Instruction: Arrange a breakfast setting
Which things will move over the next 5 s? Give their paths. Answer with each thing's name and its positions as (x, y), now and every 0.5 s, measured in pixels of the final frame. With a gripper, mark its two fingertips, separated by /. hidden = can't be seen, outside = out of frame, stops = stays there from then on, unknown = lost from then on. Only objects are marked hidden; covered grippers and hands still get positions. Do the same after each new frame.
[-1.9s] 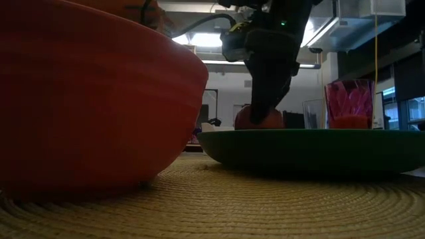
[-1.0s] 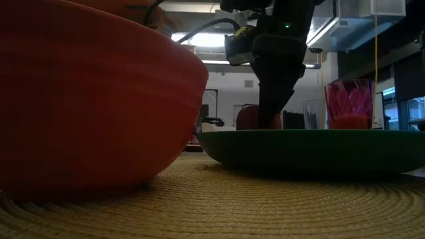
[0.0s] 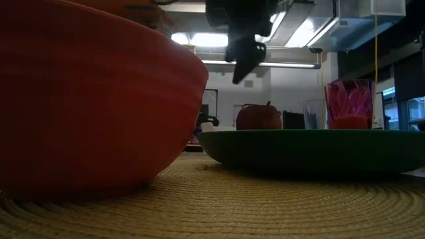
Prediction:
robot's right gripper: (229, 63)/(236, 84) (219, 43)/(230, 69) (264, 37)/(278, 43) (290, 55)/(308, 66) (313, 82)/(336, 94) (309, 90)/(330, 101) (312, 95)/(321, 99) (310, 89)/(312, 90) (297, 55)/(298, 56) (297, 49)/(297, 49) (305, 77)/(295, 75)

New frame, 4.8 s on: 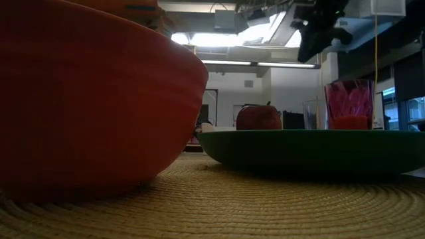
metal spoon: (317, 121) (317, 121) (317, 121) (317, 121) (317, 121) (317, 121) (316, 121) (317, 121) (316, 120) (314, 118) (309, 110)
robot's right gripper: (301, 64)/(298, 63) (317, 86)/(299, 84) (321, 93)/(305, 93) (328, 101)/(311, 102) (322, 105)/(306, 105) (321, 106)/(308, 107) (314, 105)/(309, 105) (318, 103)/(317, 103) (315, 100)/(314, 100) (313, 97)/(311, 97) (310, 85)/(309, 85)

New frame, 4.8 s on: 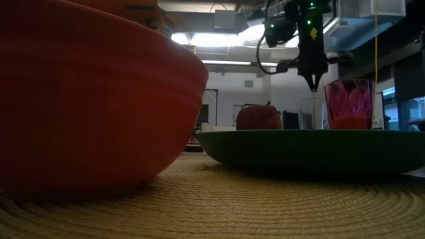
metal spoon: (313, 116) (303, 101) (293, 85) (282, 66) hidden hidden hidden (229, 23) (244, 102) (227, 183) (140, 182)
clear glass: (312, 120) (305, 120) (299, 119) stops
robot's right gripper: (314, 92)/(313, 92) (308, 70)/(306, 70) (301, 51)/(300, 51) (296, 37)/(295, 36) outside outside outside (247, 31)/(245, 30) (250, 71)/(249, 71) (230, 94)/(229, 93) (204, 101)/(203, 100)

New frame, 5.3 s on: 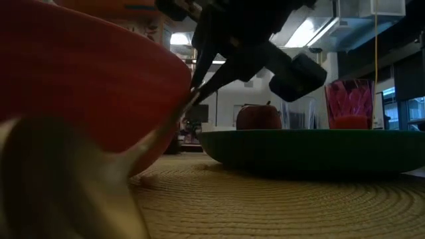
red apple: (259, 124) (259, 124) (259, 124) (260, 124) (267, 125) (270, 125) (270, 125) (270, 125) (270, 125) (270, 125) hidden
metal spoon: (83, 176) (158, 184) (199, 195) (194, 208) (194, 210) (194, 210) (194, 210) (194, 210) (194, 210) (171, 208) (113, 208)
robot's right gripper: (195, 97)/(194, 96) (197, 118)/(196, 117) (197, 122)/(193, 119) (204, 124)/(197, 119) (209, 127)/(192, 117) (205, 15)/(186, 19) outside (297, 99)/(295, 100) (295, 154)/(294, 154) (266, 185)/(263, 184) (200, 201)/(199, 201)

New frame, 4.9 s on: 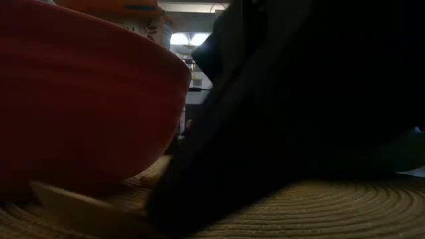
red apple: hidden hidden hidden (270, 125) (270, 125) (275, 125) (286, 125) (286, 125) (286, 125) hidden hidden
metal spoon: (113, 209) (116, 205) (116, 203) (116, 203) (116, 203) (139, 208) (188, 218) (189, 219) (189, 219) (196, 220) (199, 220)
red bowl: (84, 104) (84, 104) (83, 104) (82, 104) (82, 104) (91, 102) (108, 99) stops
green plate: (320, 151) (320, 151) (320, 151) (320, 151) (320, 151) (324, 152) (331, 153) stops
yellow woven placemat: (216, 196) (216, 196) (216, 196) (216, 196) (216, 196) (220, 197) (227, 199) stops
robot's left gripper: outside outside outside (129, 68)/(123, 48) (125, 116)/(127, 98) (110, 145)/(116, 130) (104, 178)/(108, 168) stops
robot's right gripper: (177, 180)/(176, 180) (213, 181)/(212, 181) (212, 170)/(211, 169) (226, 125)/(225, 125) (216, 118)/(216, 118) (214, 116)/(214, 116) (231, 131)/(231, 131) (282, 109)/(282, 109) (279, 154)/(279, 154) (271, 173)/(271, 173) (238, 170)/(238, 170)

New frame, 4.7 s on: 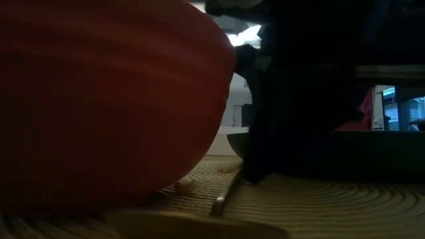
red apple: hidden hidden hidden (289, 125) (285, 126) (274, 126) stops
metal spoon: (199, 220) (199, 220) (198, 220) (185, 216) (148, 209) (110, 204) stops
red bowl: (109, 99) (108, 99) (108, 99) (104, 99) (93, 101) (82, 104) stops
green plate: (333, 154) (333, 154) (334, 154) (334, 154) (331, 153) (322, 152) stops
yellow woven placemat: (228, 199) (228, 199) (228, 199) (226, 198) (222, 197) (216, 196) stops
orange and white cereal box: hidden hidden hidden hidden (114, 74) (114, 74) (114, 74) (113, 74) (114, 74) (120, 75) (124, 76)
robot's left gripper: (105, 178)/(110, 169) (105, 178)/(110, 169) (105, 176)/(110, 167) (106, 178)/(113, 169) (109, 164)/(116, 154) (134, 89)/(138, 75) outside outside outside outside outside
robot's right gripper: (252, 171)/(252, 171) (244, 172)/(244, 172) (260, 73)/(260, 73) (231, 10)/(231, 10) outside outside outside outside (278, 9)/(278, 9) (294, 37)/(294, 37) (296, 42)/(296, 42)

